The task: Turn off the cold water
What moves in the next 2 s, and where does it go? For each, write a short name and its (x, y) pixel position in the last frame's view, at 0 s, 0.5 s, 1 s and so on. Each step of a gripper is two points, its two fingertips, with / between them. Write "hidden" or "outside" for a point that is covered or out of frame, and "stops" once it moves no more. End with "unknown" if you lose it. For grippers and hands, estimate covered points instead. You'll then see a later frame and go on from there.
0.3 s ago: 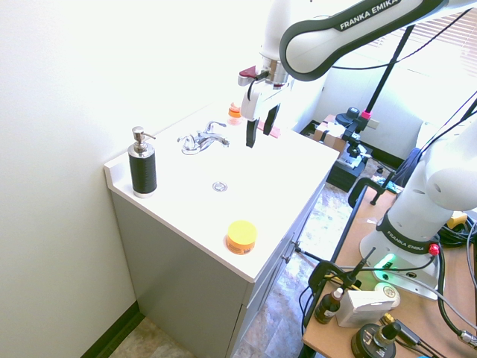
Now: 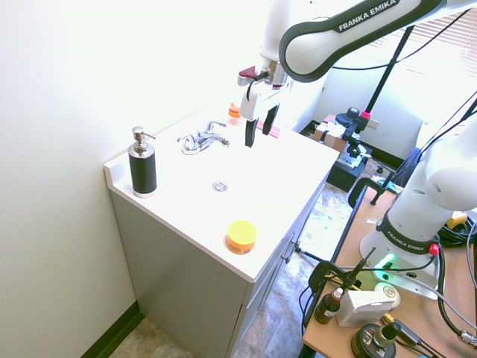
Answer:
robot gripper: (249, 146)/(265, 134) (225, 128)/(246, 120) (223, 125)/(244, 116) (223, 123)/(243, 114) (223, 122)/(243, 113)

